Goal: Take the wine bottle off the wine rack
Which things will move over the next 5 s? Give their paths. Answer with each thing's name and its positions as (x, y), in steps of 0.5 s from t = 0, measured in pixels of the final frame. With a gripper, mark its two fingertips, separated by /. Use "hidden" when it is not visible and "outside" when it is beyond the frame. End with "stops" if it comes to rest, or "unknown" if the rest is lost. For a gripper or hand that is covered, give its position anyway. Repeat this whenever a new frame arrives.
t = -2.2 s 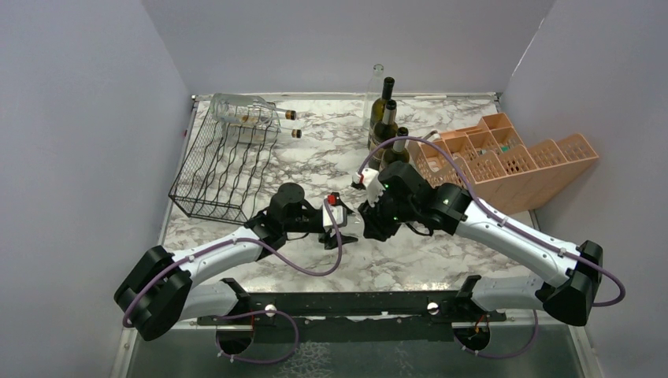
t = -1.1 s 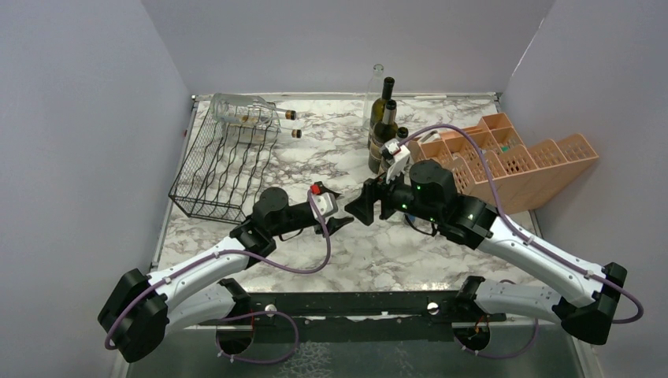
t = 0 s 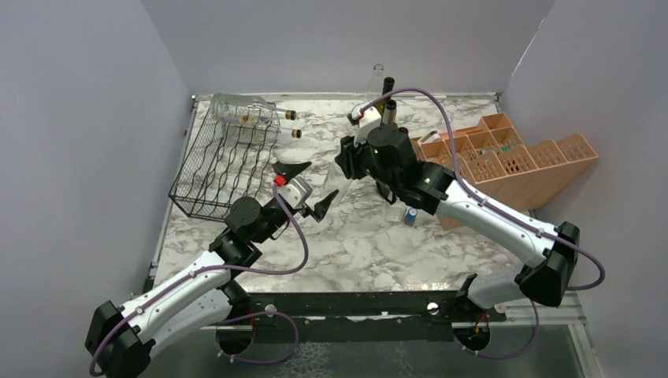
slim clear glass bottle: (337, 182) (340, 152) (349, 149) (351, 146) stops
robot's left gripper: (312, 162)/(338, 188) (258, 151)/(294, 160) (242, 150)/(280, 155) (243, 151)/(280, 156) (245, 151)/(281, 157) (247, 152)/(283, 157) (260, 157)/(294, 165) (256, 153)/(289, 158) (266, 101)/(297, 118) (269, 99)/(290, 122) (279, 96)/(290, 119)
robot's right gripper: (337, 157)/(347, 153) (334, 132)/(344, 129) (343, 129)/(353, 127) (347, 125)/(356, 122) (342, 126)/(361, 121) (348, 116)/(372, 108) (374, 160)/(396, 146) (394, 177)/(416, 160) (399, 183)/(421, 166) (413, 166)/(440, 145) (408, 161)/(437, 141)

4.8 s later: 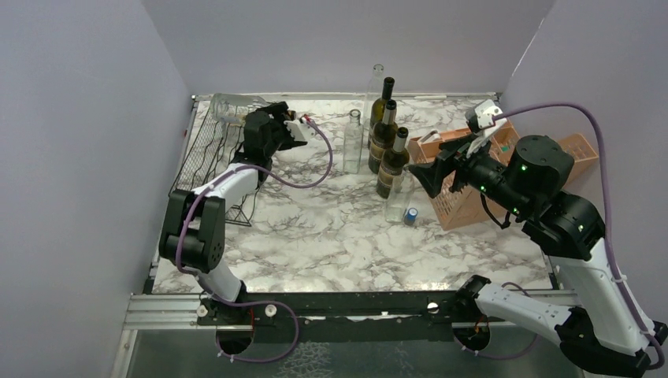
wide clear bottle with stopper: (247, 109) (247, 109) (247, 109) (246, 106) (246, 105) (247, 108) (253, 119) (260, 135) (276, 155) (320, 183) (346, 191)
robot's left gripper: (275, 103)/(288, 126) (283, 95)/(292, 117) (283, 95)/(288, 110) (275, 87)/(280, 94) (259, 87)/(267, 93) (251, 89)/(260, 94) (240, 90)/(250, 94) (250, 100)/(261, 104) (272, 106)/(282, 110) (336, 155)/(344, 160) (356, 155)/(364, 161)
robot's right gripper: (410, 164)/(438, 144) (407, 154)/(437, 135) (408, 154)/(439, 134) (416, 155)/(447, 135) (428, 161)/(459, 140) (419, 166)/(449, 143) (416, 170)/(445, 146) (412, 171)/(441, 147) (406, 170)/(435, 147) (403, 170)/(431, 147) (408, 173)/(436, 149)

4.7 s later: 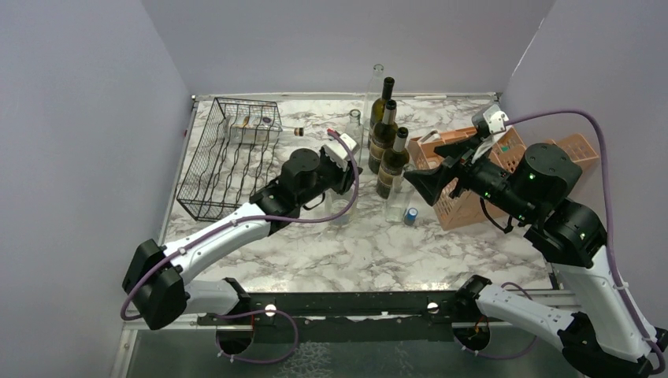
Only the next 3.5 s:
wide clear bottle with stopper: (342, 195) (349, 188) (355, 182) stops
robot's left gripper: (352, 159)/(360, 166) (358, 152)/(366, 158) (365, 145)/(373, 151) (355, 127)/(383, 144) (312, 120)/(344, 137) (247, 104)/(283, 112) (247, 102)/(282, 109) (222, 87)/(262, 94)
robot's right gripper: (406, 171)/(434, 148) (409, 173)/(437, 149) (408, 172)/(437, 149) (408, 172)/(436, 150) (400, 164)/(431, 147) (404, 108)/(443, 102) (423, 95)/(462, 95) (449, 99)/(486, 97)

